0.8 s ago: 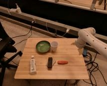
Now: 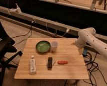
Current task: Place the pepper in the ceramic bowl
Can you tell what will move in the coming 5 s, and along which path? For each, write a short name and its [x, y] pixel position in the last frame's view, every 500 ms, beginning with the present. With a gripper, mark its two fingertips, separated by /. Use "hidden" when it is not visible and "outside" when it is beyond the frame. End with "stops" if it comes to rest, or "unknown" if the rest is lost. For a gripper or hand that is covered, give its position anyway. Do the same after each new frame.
robot's right gripper: [80, 55]/[72, 46] [80, 55]/[72, 46] [80, 55]/[72, 46] [77, 54]/[73, 49] [77, 54]/[73, 49] [74, 55]/[70, 49] [75, 55]/[70, 50] [75, 55]/[71, 50] [75, 55]/[70, 50] [75, 55]/[70, 51] [74, 57]/[68, 50]

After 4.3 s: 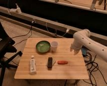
robot's right gripper: [75, 56]/[70, 51] [75, 56]/[70, 51] [73, 60]/[65, 51] [66, 67]/[60, 58] [65, 65]/[61, 59] [65, 65]/[61, 60] [65, 65]/[61, 60] [65, 66]/[60, 59] [66, 67]/[59, 57] [65, 67]/[60, 59] [64, 66]/[60, 60]

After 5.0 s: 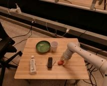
red pepper: [62, 62] [62, 62] [61, 61] [61, 61] [61, 60] [61, 59] [61, 59] [61, 58] [61, 58] [61, 57] [61, 57]
robot's right gripper: [64, 66]/[60, 60] [64, 65]/[61, 60] [64, 66]/[61, 60] [64, 65]/[61, 60] [63, 63]/[61, 60] [64, 63]/[62, 60] [63, 64]/[61, 61] [64, 60]/[62, 57] [64, 61]/[62, 58] [62, 61]/[59, 58] [62, 59]/[59, 56]

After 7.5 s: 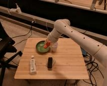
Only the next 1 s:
red pepper: [47, 45] [44, 44] [46, 43]
robot's right gripper: [50, 47]/[46, 44] [47, 47]/[44, 44] [48, 46]/[47, 44]

